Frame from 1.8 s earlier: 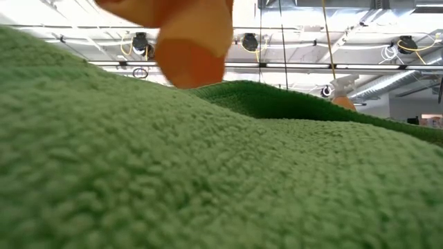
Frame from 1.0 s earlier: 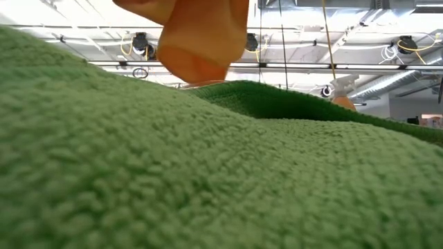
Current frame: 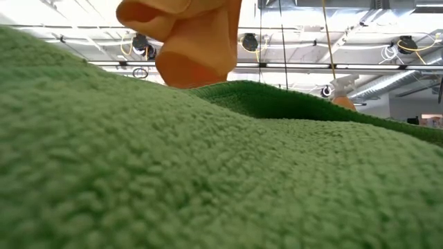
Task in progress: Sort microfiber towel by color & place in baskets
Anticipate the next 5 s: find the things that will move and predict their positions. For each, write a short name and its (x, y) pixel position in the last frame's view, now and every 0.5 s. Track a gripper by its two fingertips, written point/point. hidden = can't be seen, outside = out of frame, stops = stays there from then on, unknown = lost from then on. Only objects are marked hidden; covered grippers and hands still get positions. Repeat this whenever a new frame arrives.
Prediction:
orange microfiber towel: (191, 35) (195, 33) (201, 31) (208, 29) (215, 27) (204, 16) (190, 4) hidden hidden hidden (227, 6)
robot's left gripper: outside outside outside outside outside (188, 11)/outside outside outside outside outside outside

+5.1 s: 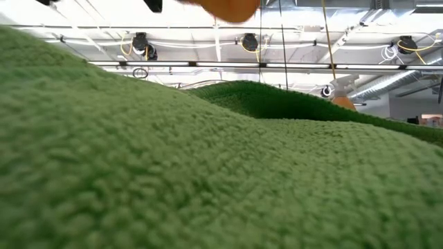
orange microfiber towel: (227, 6) (210, 3) (232, 3) (229, 6) (231, 8) (237, 10) (238, 12) (236, 13) (233, 27) (229, 49) (225, 70)
robot's left gripper: outside outside outside outside outside outside outside outside outside (196, 41)/(197, 40) (204, 57)/(204, 56)
robot's right gripper: outside outside outside outside outside outside outside outside outside (246, 7)/(252, 17) outside

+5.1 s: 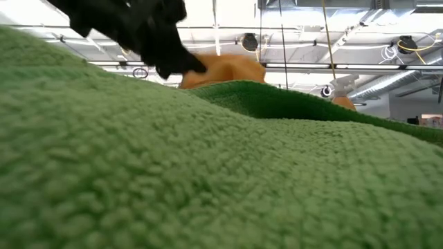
orange microfiber towel: (224, 75) (218, 87) hidden hidden hidden hidden hidden hidden hidden hidden hidden
robot's left gripper: (206, 70)/(205, 70) (209, 86)/(208, 84) (195, 80)/(194, 74) (170, 39)/(163, 26) (166, 27)/(159, 15) (169, 13)/outside (169, 13)/outside (169, 16)/outside (170, 21)/(163, 6) stops
robot's right gripper: outside (228, 73)/(229, 73) (229, 118)/(229, 118) (231, 138)/(231, 138) (234, 111)/(234, 111) (222, 138)/(222, 138) (222, 131)/(222, 131) (235, 111)/(235, 111) (258, 125)/(258, 125) (269, 113)/(269, 113) (380, 43)/(380, 43)

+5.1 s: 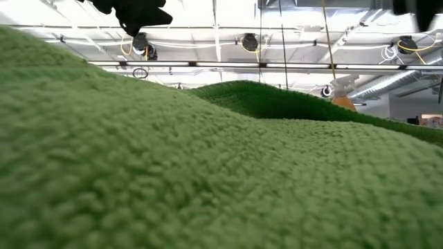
clear plastic basket: (442, 114) (442, 113) (441, 112) (433, 109) (422, 105) (419, 105) stops
robot's left gripper: (171, 20)/(163, 5) (173, 25)/(166, 10) (189, 18)/(182, 7) (193, 18)/(189, 9) (194, 22)/(190, 13) (200, 29)/(198, 26) (200, 46)/(202, 44) (194, 32)/(191, 25) (154, 47)/(151, 40) (142, 46)/(134, 36) (142, 46)/(134, 35)
robot's right gripper: (418, 32)/(418, 32) outside outside (417, 115)/(417, 115) outside (401, 108)/(401, 108) (393, 75)/(393, 75) (278, 63)/(278, 63) (225, 84)/(225, 84) (219, 123)/(224, 125) (213, 132)/(230, 134)

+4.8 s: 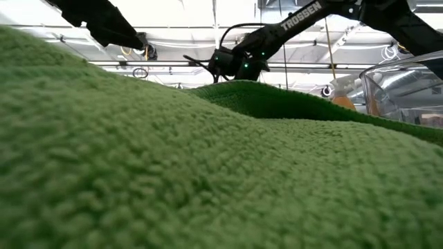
green microfiber towel: hidden hidden hidden hidden hidden hidden (253, 32) (229, 28) (211, 19) (204, 11) (206, 11)
robot's left gripper: (142, 46)/(134, 35) (143, 45)/(134, 35) (146, 39)/(138, 29) (146, 39)/(138, 29) (147, 38)/(138, 28) (159, 12)/(152, 1) outside outside outside outside outside
robot's right gripper: (213, 133)/(227, 136) (208, 137)/(225, 139) (217, 154)/(231, 153) (236, 158)/(237, 158) (230, 104)/(231, 104) (233, 20)/(234, 20) (249, 3)/(250, 4) outside outside outside outside

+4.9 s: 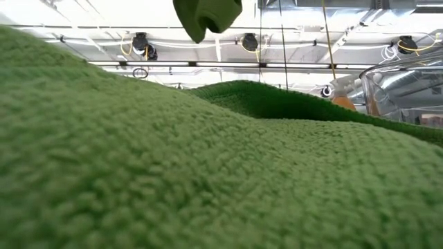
green microfiber towel: (206, 11) (203, 12) (201, 13) (206, 11) (217, 7) (244, 9) (336, 37) (428, 66) (426, 83) (424, 100) (424, 83)
robot's left gripper: outside outside outside outside outside outside outside (174, 5)/outside outside (195, 3)/outside (197, 7)/outside

